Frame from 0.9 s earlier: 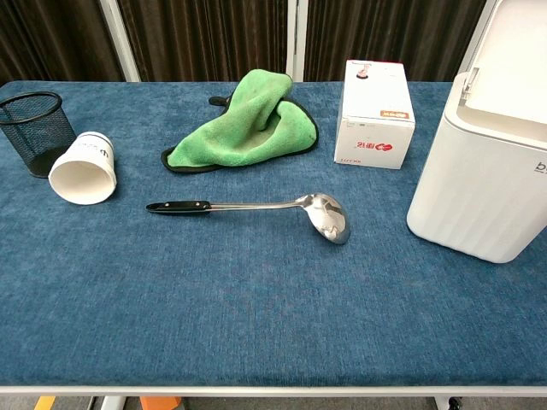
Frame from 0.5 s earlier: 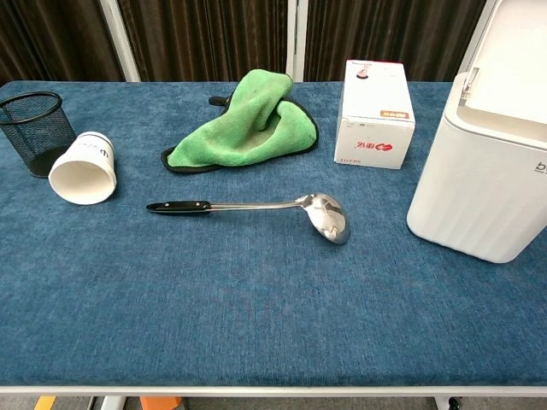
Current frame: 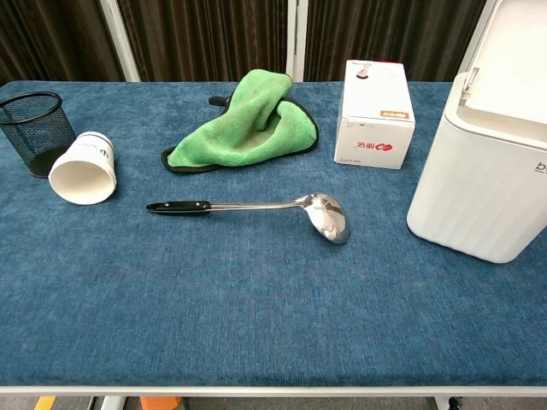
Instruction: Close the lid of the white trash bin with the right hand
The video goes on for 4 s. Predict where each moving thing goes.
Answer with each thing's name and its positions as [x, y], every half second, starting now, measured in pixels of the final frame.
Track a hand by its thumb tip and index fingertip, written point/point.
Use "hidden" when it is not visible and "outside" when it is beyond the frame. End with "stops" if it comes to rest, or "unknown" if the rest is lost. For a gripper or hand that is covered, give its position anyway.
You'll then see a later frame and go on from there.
white trash bin lid: [515, 58] [515, 58] [515, 58] [513, 58] [512, 64] [510, 86] [509, 100] [507, 108] [506, 110]
right hand: outside outside outside outside outside [545, 109]/[542, 73] [545, 133]/[535, 99] [545, 148]/[532, 113] [545, 155]/[521, 118]

